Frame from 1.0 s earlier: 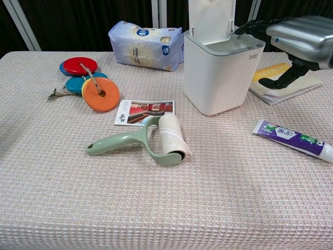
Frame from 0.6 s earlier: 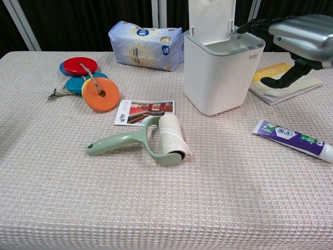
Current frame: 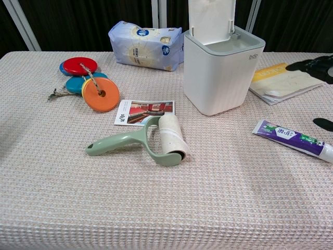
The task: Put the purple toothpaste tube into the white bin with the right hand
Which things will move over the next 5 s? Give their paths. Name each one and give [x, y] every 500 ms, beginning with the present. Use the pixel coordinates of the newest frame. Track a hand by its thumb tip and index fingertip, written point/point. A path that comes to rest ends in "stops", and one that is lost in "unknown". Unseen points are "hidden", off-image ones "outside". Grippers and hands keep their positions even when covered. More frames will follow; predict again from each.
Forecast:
purple toothpaste tube: [295, 141] [295, 141] [295, 141] [295, 144] [306, 105] [312, 10] [274, 4] [248, 2] [234, 13] [223, 59] hidden
right robot hand: [313, 120]/[286, 68] [319, 152]/[300, 104] [306, 156]/[294, 131] [305, 153]/[298, 137] [322, 117]/[317, 99] [324, 24]/[330, 0] [272, 3]/[283, 0] [246, 0]/[257, 0] [232, 2]/[242, 0] [233, 12]/[234, 0] [249, 12]/[252, 0]

